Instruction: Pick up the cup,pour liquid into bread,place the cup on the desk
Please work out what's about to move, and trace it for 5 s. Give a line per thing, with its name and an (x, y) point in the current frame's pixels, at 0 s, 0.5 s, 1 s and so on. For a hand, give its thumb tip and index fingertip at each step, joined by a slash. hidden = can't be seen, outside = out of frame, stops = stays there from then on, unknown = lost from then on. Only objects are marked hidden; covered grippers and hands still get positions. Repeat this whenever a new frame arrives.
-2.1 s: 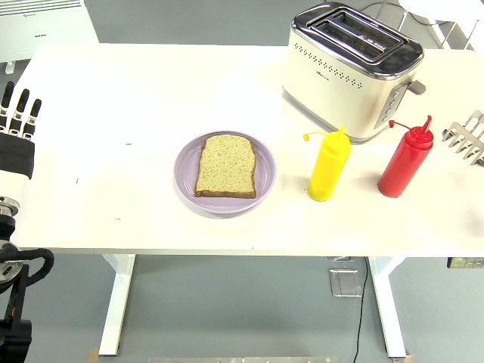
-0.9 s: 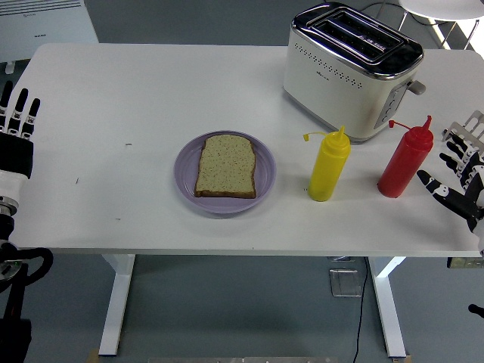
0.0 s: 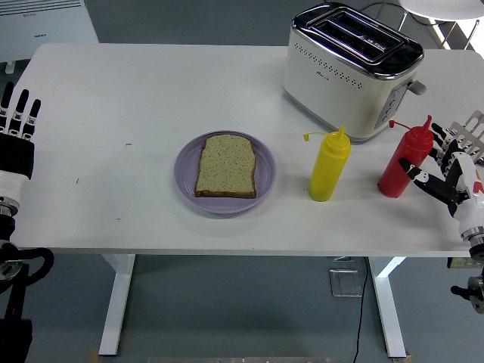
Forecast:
red squeeze bottle: (406, 160) (406, 160) (408, 158) (410, 155) (418, 153) (425, 151) (433, 139) (448, 103) (445, 58) (426, 16) (373, 24)
right robot hand: (402, 161)/(434, 126) (392, 156)/(423, 121) (390, 151)/(418, 120) (390, 152)/(408, 128) (397, 150)/(406, 136) (405, 146)/(408, 135) (411, 135)/(413, 121) (424, 105)/(425, 85) (419, 66)/(417, 44) (399, 28)/(393, 9) (367, 47)/(361, 5)

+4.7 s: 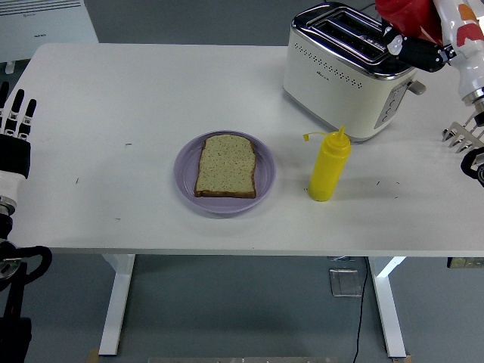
red squeeze bottle: (407, 9) (350, 34) (348, 31) (345, 32) (339, 40) (339, 25) (336, 32) (372, 10) (411, 7) (437, 30) (453, 66)
right robot hand: (387, 29)/(380, 4) (354, 59)/(348, 6) (352, 54)/(339, 4) (348, 53)/(328, 7) (342, 60)/(316, 20) (342, 48)/(318, 8) (337, 53)/(311, 10) (353, 19)/(343, 3) (379, 5)/(380, 0) (411, 27)/(409, 11) (433, 66)/(431, 41)

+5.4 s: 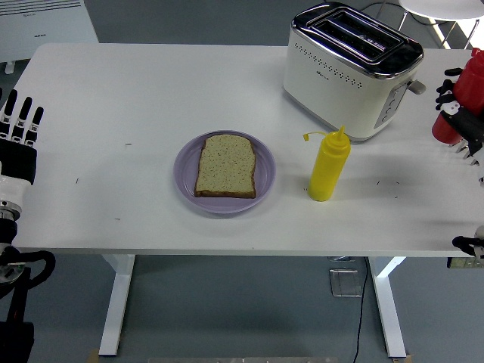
red squeeze bottle: (464, 97) (462, 125) (456, 147) (448, 154) (442, 157) (444, 162) (442, 165) stops
right robot hand: (444, 99)/(447, 73) (443, 125)/(448, 103) (436, 144)/(441, 126) (427, 150)/(431, 134) (422, 152)/(425, 138) (424, 157)/(428, 142) (418, 161)/(431, 141) (415, 164)/(437, 140) (416, 165)/(444, 139) (413, 168)/(445, 136) (415, 169)/(450, 135)

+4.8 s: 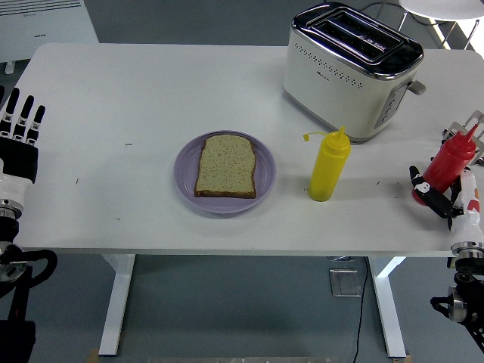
right robot hand: (413, 169)/(447, 135) (417, 169)/(455, 136) (426, 172)/(469, 139) (436, 169)/(479, 144) (446, 159)/(482, 137) (471, 140)/(482, 124) outside outside outside outside outside

